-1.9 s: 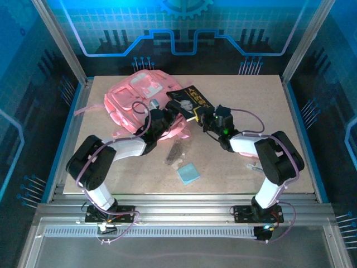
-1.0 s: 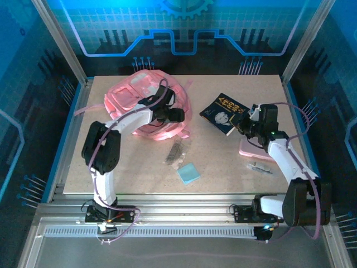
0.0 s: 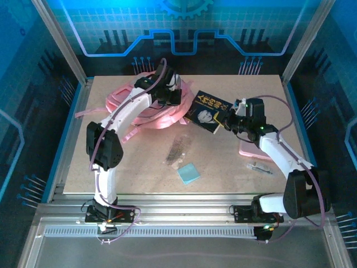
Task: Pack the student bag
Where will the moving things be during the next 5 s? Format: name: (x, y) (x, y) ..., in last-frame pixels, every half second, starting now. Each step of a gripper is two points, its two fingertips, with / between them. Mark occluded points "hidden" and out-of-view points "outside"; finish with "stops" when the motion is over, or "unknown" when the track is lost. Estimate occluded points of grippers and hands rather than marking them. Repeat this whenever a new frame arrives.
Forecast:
pink backpack: (150, 102) (151, 104) (152, 105) (152, 105) (152, 105) (152, 105) (153, 106) (157, 108) (162, 110) (163, 109) (166, 108)
black book with yellow lettering: (208, 112) (214, 113) (219, 112) (227, 114) (228, 116) (227, 116) (223, 117) (205, 116) (178, 113) (171, 115) hidden
robot's left gripper: (179, 102)/(179, 102) (183, 106)/(185, 106) (182, 106)/(191, 106) (185, 118)/(186, 118) (184, 116)/(186, 116) (183, 115)/(187, 115) (185, 113)/(185, 113) (185, 94)/(185, 94) (188, 89)/(188, 89) (189, 85)/(189, 85) (190, 94)/(200, 89)
robot's right gripper: (215, 117)/(216, 119) (220, 119)/(221, 120) (225, 119)/(226, 120) (235, 122)/(236, 123) (234, 123)/(235, 124) (234, 124)/(235, 125) (232, 124)/(233, 125) (213, 121)/(214, 122) (182, 113)/(183, 114) (173, 115)/(177, 119) (214, 116)/(226, 121)

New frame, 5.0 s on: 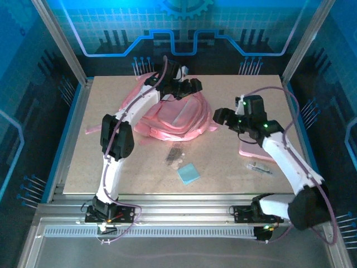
pink backpack: (166, 108) (166, 107) (165, 107) (166, 106) (169, 106) (172, 106) (171, 106) (174, 104) (177, 103) (180, 101) (181, 100)
robot's left gripper: (189, 94)/(200, 89) (158, 115)/(170, 106) (143, 139)/(153, 128) (152, 125)/(153, 122) (157, 123)/(157, 122) (158, 123)/(159, 122) (157, 122)/(158, 120) (157, 119)/(158, 118) (156, 119)/(157, 117) (157, 108)/(158, 107) (149, 107)/(158, 94)
robot's right gripper: (215, 116)/(226, 121) (198, 133)/(211, 135) (187, 134)/(201, 136) (176, 143)/(186, 142) (165, 143)/(174, 141) (168, 136)/(175, 135) (173, 134)/(173, 134) (192, 139)/(192, 139) (207, 137)/(208, 137) (208, 133)/(208, 133) (178, 133)/(179, 133)

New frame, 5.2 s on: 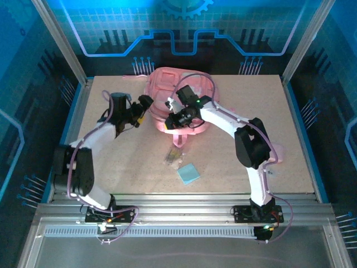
robot's left gripper: (144, 116)/(152, 102) (153, 130)/(158, 116) (165, 122)/(165, 122) (165, 121)/(165, 121) (154, 120)/(154, 120) (148, 117)/(148, 117) (143, 115)/(143, 115) (141, 107)/(143, 103) (127, 105)/(136, 90) (155, 138)/(163, 123) (160, 128)/(160, 128)
robot's right gripper: (166, 128)/(166, 128) (161, 129)/(161, 129) (169, 133)/(169, 133) (192, 134)/(192, 134) (213, 130)/(213, 130) (217, 119)/(217, 118) (211, 106)/(211, 106) (205, 124)/(205, 124) (187, 130)/(187, 130) (183, 134)/(183, 134) (191, 139)/(191, 139)

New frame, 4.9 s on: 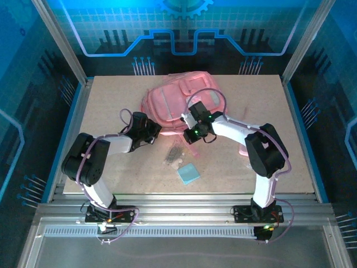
clear plastic ruler set packet: (177, 154) (177, 154) (177, 154) (177, 154) (177, 154) (177, 154) (176, 153) (173, 151) (171, 150) stops
robot's left gripper: (160, 128)/(160, 128) (162, 131)/(162, 130) (160, 136)/(164, 130) (155, 129)/(164, 122) (163, 129)/(169, 125) (150, 114)/(160, 109) (167, 119)/(179, 116) (175, 124)/(187, 123) (172, 121)/(180, 121) (174, 122)/(177, 122) (174, 120)/(175, 120)
robot's right gripper: (187, 139)/(187, 139) (199, 139)/(199, 139) (206, 138)/(208, 136) (206, 129)/(215, 125) (195, 126)/(204, 125) (209, 120)/(222, 120) (216, 118)/(224, 120) (208, 124)/(211, 125) (208, 124)/(210, 125) (208, 124)/(211, 125) (211, 125)/(211, 125)

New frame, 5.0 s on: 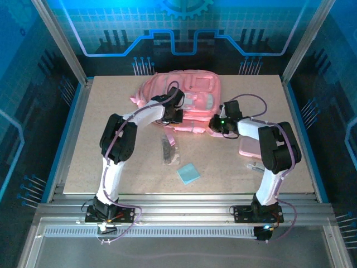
pink backpack: (180, 100) (180, 100) (176, 102) (176, 101) (175, 100) (175, 100) (175, 100) (174, 100) (173, 98) (175, 99) (177, 100)
robot's left gripper: (175, 121)/(175, 121) (170, 119)/(171, 119) (158, 121)/(161, 121) (155, 123)/(164, 123) (149, 119)/(161, 120) (151, 115)/(159, 115) (152, 120)/(156, 120) (154, 121)/(160, 120) (155, 117)/(155, 117) (149, 117)/(149, 117) (150, 121)/(150, 121)
robot's right gripper: (211, 125)/(211, 125) (214, 122)/(214, 122) (226, 116)/(226, 116) (218, 113)/(222, 115) (207, 119)/(207, 119) (219, 116)/(219, 116) (216, 116)/(220, 117) (202, 117)/(209, 120) (202, 116)/(203, 117) (205, 116)/(205, 116) (223, 110)/(223, 110)

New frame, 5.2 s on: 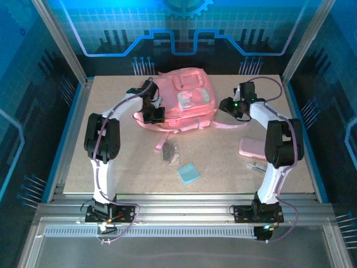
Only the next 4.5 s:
pink backpack: (178, 100) (182, 102) (185, 103) (184, 103) (185, 102) (187, 102) (187, 104) stops
clear plastic ruler set packet: (171, 150) (180, 151) (187, 151) stops
robot's left gripper: (162, 123)/(162, 123) (188, 118)/(188, 118) (187, 123)/(187, 123) (183, 126)/(183, 126) (167, 126)/(167, 126) (159, 121)/(159, 121) (189, 125)/(189, 125) (199, 125)/(199, 125) (197, 128)/(197, 128) (175, 135)/(175, 135)
robot's right gripper: (220, 107)/(226, 110) (204, 115)/(210, 120) (192, 115)/(197, 123) (192, 120)/(192, 120) (194, 117)/(195, 118) (202, 115)/(202, 115) (212, 101)/(218, 106) (215, 104)/(222, 112) (205, 114)/(205, 114) (207, 111)/(208, 112)

